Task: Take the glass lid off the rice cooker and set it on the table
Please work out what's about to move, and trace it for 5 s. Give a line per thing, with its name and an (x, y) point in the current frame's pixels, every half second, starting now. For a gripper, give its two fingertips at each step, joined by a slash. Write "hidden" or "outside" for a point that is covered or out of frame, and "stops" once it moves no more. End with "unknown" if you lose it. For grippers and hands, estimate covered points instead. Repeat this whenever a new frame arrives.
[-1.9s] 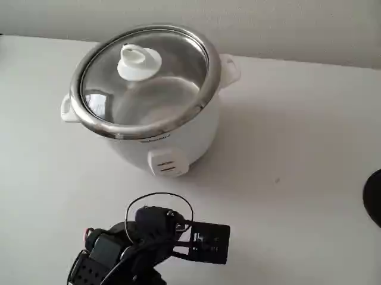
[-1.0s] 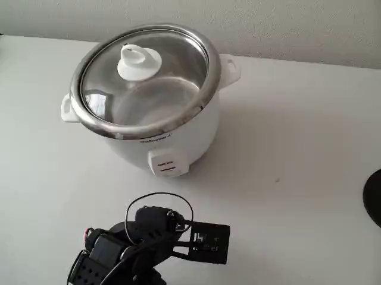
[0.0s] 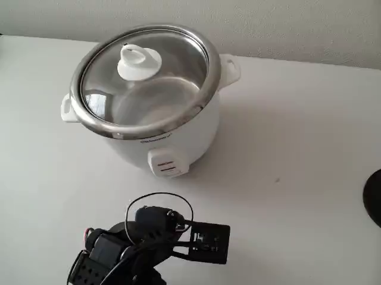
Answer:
glass lid with white knob: (145, 77) (145, 77) (145, 77) (145, 77) (145, 77) (145, 76) (146, 72) (143, 65) (144, 69) (147, 75) (147, 79)
gripper: (186, 223)/(186, 223) (220, 214)/(222, 203) (177, 102)/(148, 67) (94, 28)/outside (125, 46)/(116, 8) (151, 44)/(146, 6) (148, 26)/outside outside (134, 24)/outside (149, 102)/(147, 76) (169, 114)/(169, 86)

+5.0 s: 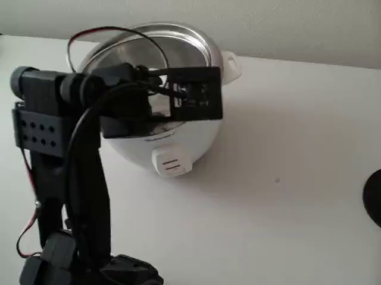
glass lid with white knob: (147, 79) (148, 80) (146, 80) (145, 81) (143, 85) (193, 82) (266, 133) (275, 157) (267, 164) (265, 177) (266, 171)
gripper: (169, 114)/(169, 86) (161, 116)/(162, 91) (157, 107)/(161, 81) (144, 99)/(146, 72) (150, 95)/(150, 93) (163, 96)/(164, 93) (212, 124)/(213, 121) (224, 153)/(224, 151) (234, 169)/(236, 163) (217, 208)/(231, 166) (196, 228)/(197, 224)

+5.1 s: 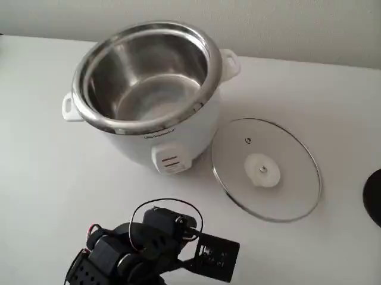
glass lid with white knob: (267, 170) (264, 176) stops

